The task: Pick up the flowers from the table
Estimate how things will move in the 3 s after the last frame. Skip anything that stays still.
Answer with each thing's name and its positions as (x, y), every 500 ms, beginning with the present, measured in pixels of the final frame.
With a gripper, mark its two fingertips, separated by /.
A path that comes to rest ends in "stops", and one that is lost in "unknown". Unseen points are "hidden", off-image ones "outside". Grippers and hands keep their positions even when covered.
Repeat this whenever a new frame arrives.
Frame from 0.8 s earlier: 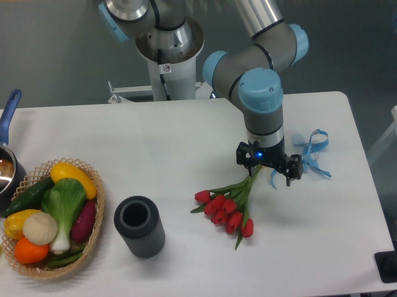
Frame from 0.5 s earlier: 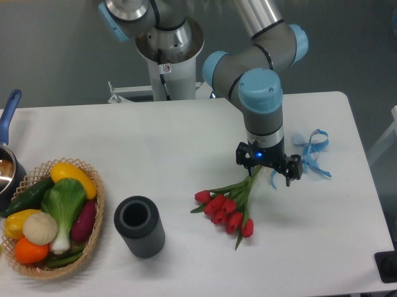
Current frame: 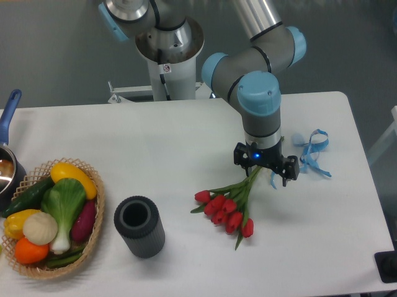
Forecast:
red tulip bouquet: (234, 200) (234, 200) (234, 200) (234, 200) (239, 202) (246, 200) (261, 194)
gripper: (284, 183)/(251, 173) (276, 185)/(244, 174) (270, 189)/(240, 178) (269, 192)/(239, 179) (252, 187)/(252, 187) (255, 183)/(255, 183) (274, 173)/(274, 173)

